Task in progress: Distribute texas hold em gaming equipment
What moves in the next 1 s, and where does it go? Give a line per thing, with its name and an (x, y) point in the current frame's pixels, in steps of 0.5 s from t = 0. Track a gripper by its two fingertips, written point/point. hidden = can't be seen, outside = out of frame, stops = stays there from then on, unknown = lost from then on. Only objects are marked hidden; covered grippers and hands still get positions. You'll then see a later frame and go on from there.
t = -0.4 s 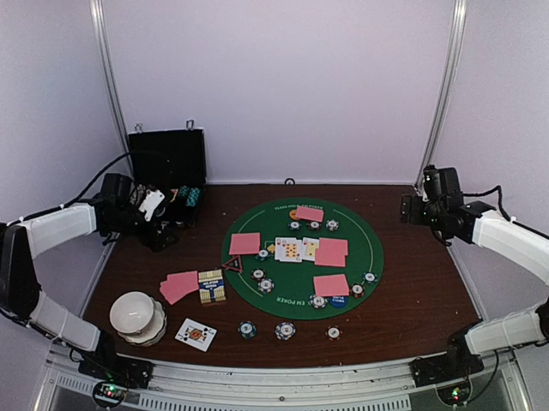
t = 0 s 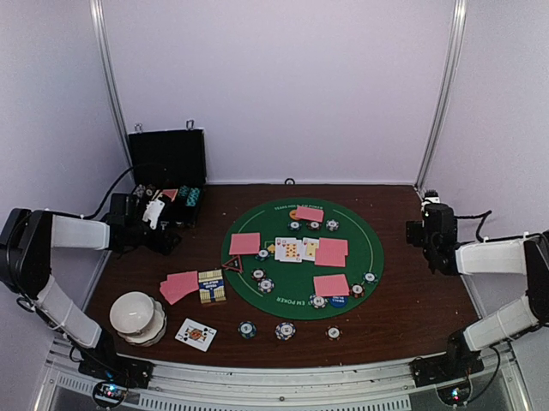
robot's left gripper: (159, 227)/(181, 239) (148, 235)/(172, 244) (138, 237)/(165, 243)

